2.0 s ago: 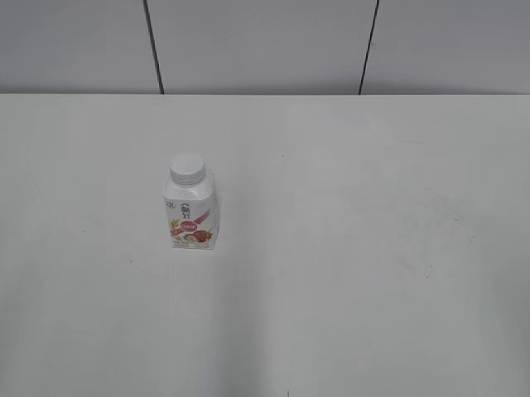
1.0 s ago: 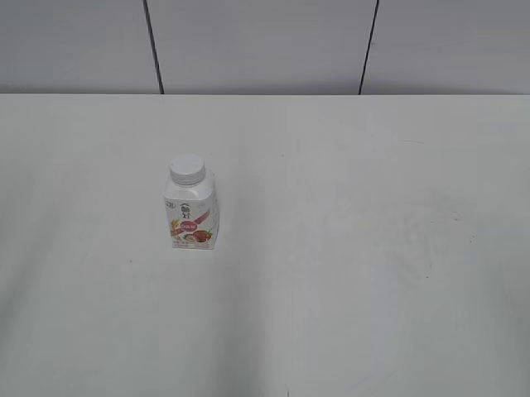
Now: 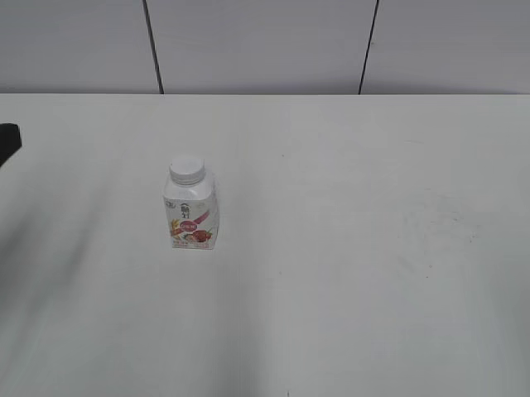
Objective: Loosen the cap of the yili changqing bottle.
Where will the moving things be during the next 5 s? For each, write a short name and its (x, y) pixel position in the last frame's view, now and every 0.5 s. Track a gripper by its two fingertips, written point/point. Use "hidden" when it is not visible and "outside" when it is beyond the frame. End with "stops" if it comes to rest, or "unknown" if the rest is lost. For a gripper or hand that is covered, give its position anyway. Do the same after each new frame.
white yogurt bottle: (191, 208) (191, 208) (191, 208) (191, 208) (191, 208) (191, 208) (200, 208) (239, 208) (276, 210) (270, 223) (269, 223)
white bottle cap: (187, 169) (187, 169) (187, 169) (187, 169) (187, 169) (187, 168) (196, 169) (237, 166) (276, 168) (270, 183) (269, 184)
robot's left gripper: outside/(1, 133) (46, 161)/(88, 178) (114, 185)/(132, 215) (152, 182)/(155, 213) (189, 201)/(189, 233) (209, 202)/(210, 231) (216, 206)/(216, 229) (254, 207)/(254, 229) (300, 210)/(304, 233) (287, 226)/(290, 248) (287, 227)/(290, 249)

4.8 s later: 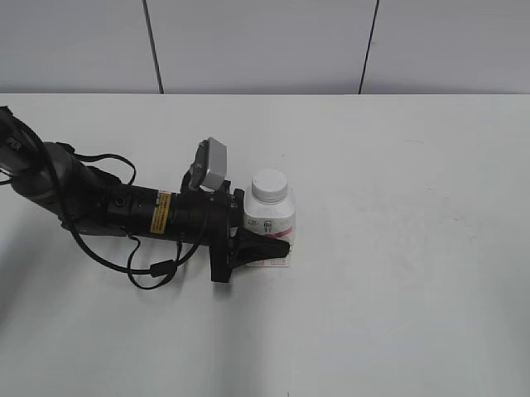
robot's right gripper: outside outside outside outside (499, 125)/outside (340, 115)/(382, 125) (274, 152)/(314, 161) (245, 169)/(284, 176) (250, 170)/(289, 176) (251, 184)/(287, 189) (251, 188)/(283, 186)

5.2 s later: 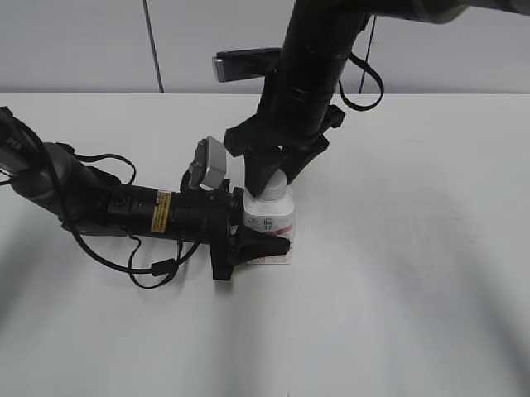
white bottle cap: (269, 182) (269, 182) (268, 182) (276, 178) (312, 162) (349, 146) (385, 138) (419, 165) (454, 193) (475, 212) (470, 215)
robot's right gripper: (254, 193)/(278, 182) (263, 199)/(268, 177) (268, 200)/(262, 176) (270, 193)/(263, 170) (280, 181)/(276, 156) (284, 153)/(294, 134) (373, 150)/(395, 146) (449, 214)/(474, 216) (463, 214)/(488, 214) (456, 212)/(492, 214) (452, 210)/(486, 213)

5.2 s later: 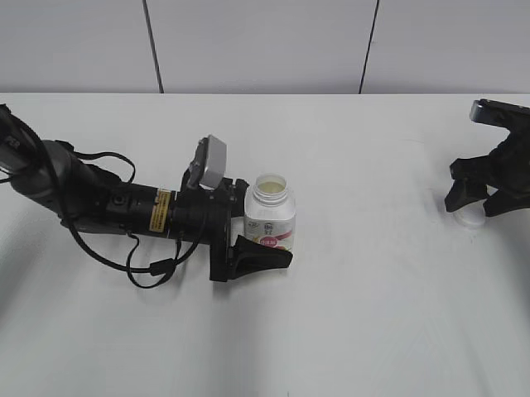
robot's left gripper: (289, 219)/(292, 255) (295, 179)/(297, 217) (267, 84)/(282, 116) (100, 16)/(142, 48) (41, 75)/(89, 84) outside outside outside stops
robot's right gripper: (452, 209)/(486, 212) (456, 188)/(491, 191) (472, 134)/(509, 138) (482, 123)/(519, 129) (494, 126)/outside (522, 157)/outside outside outside stops

